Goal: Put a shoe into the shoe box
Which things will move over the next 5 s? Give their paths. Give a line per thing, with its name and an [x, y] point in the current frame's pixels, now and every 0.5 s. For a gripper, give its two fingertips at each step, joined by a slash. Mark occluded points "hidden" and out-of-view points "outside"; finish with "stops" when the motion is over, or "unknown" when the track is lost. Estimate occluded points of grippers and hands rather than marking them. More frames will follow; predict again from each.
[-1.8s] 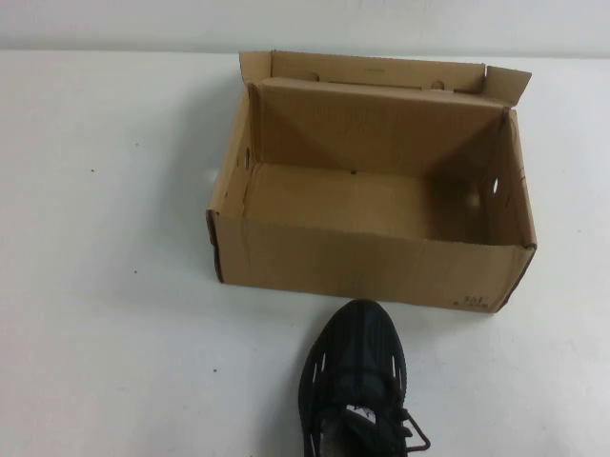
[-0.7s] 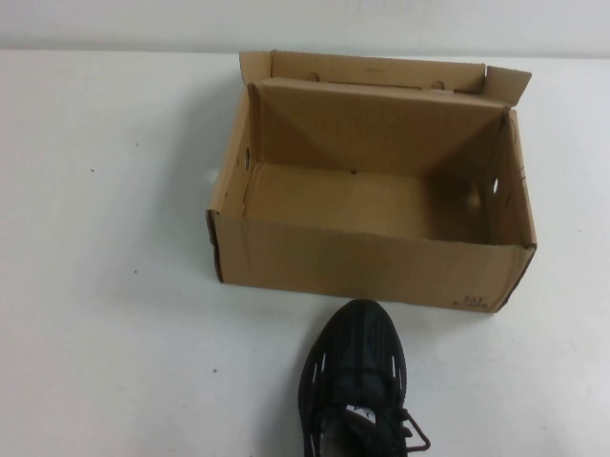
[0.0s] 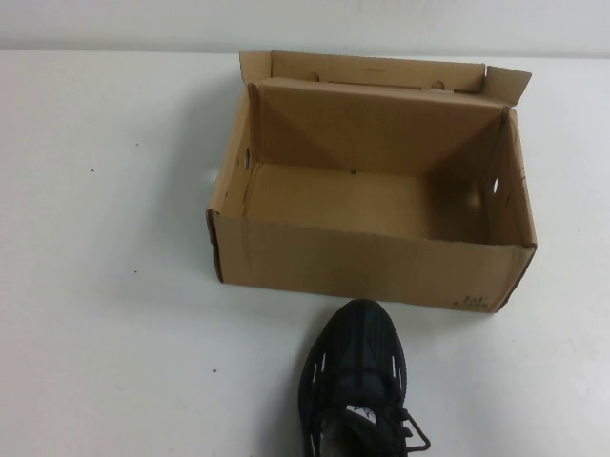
black sneaker: [355, 390] [355, 390] [355, 390] [355, 390] [355, 390] [355, 390] [355, 390] [355, 390] [348, 392] [316, 390] [191, 343]
robot's left gripper: outside outside outside outside outside outside outside outside outside [65, 411]/[67, 412] [69, 362]/[124, 427]
robot's right gripper: outside outside outside outside outside [480, 247]/[480, 246] [363, 427]/[371, 388] [336, 434]/[344, 385] [344, 416]/[345, 411] [306, 398]/[307, 395] [230, 272]/[233, 270]

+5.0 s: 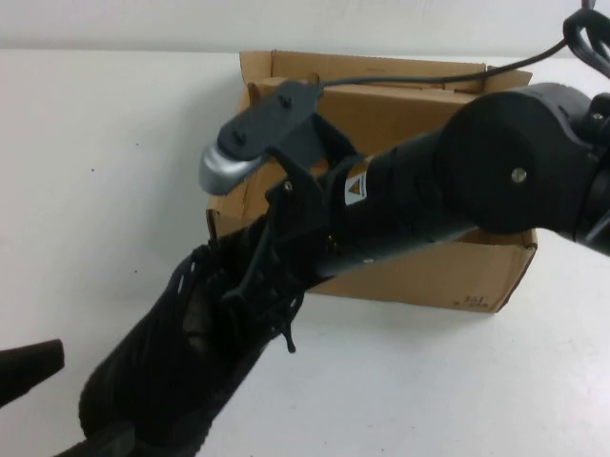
black sneaker: [191, 343] [148, 300] [154, 310] [159, 321] [170, 342] [232, 349] [240, 274] [259, 267] [285, 283] [319, 296] [379, 216]
robot's left gripper: [69, 362]/[124, 427] [62, 295]/[116, 377] [49, 260]/[102, 324] [105, 280]/[111, 288] [139, 316]/[143, 324] [197, 309]/[199, 317] [193, 215]/[195, 222] [236, 246]/[238, 253] [247, 230]/[249, 237] [235, 222]/[253, 258] [190, 151]/[227, 173]
robot's right gripper: [230, 272]/[233, 270] [188, 221]/[192, 219] [135, 199]/[139, 197] [158, 227]/[161, 225] [128, 165]/[167, 118] [341, 163]/[354, 110] [358, 278]/[367, 236] [341, 275]/[351, 217] [331, 256]/[338, 224] [342, 246]/[343, 243] [398, 198]/[400, 195]

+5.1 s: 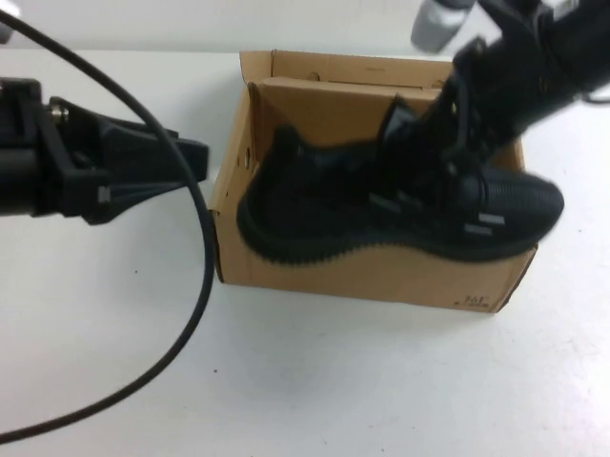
black sneaker: [393, 195] [379, 177] [368, 161] [366, 164] [368, 178] stops
robot's left gripper: [181, 150]/[202, 162] [169, 236]/[169, 236] [168, 238]/[168, 238] [168, 238]/[168, 238] [168, 238]/[168, 238] [161, 264]/[161, 264] [150, 259]/[150, 259] [25, 245]/[25, 246] outside outside outside
robot's right gripper: [400, 155]/[401, 153] [377, 121]/[379, 119] [363, 132]/[365, 130] [364, 135]/[365, 134] [362, 146]/[364, 144] [355, 130]/[372, 117] [380, 45]/[380, 44] outside [558, 48]/[558, 48] outside outside

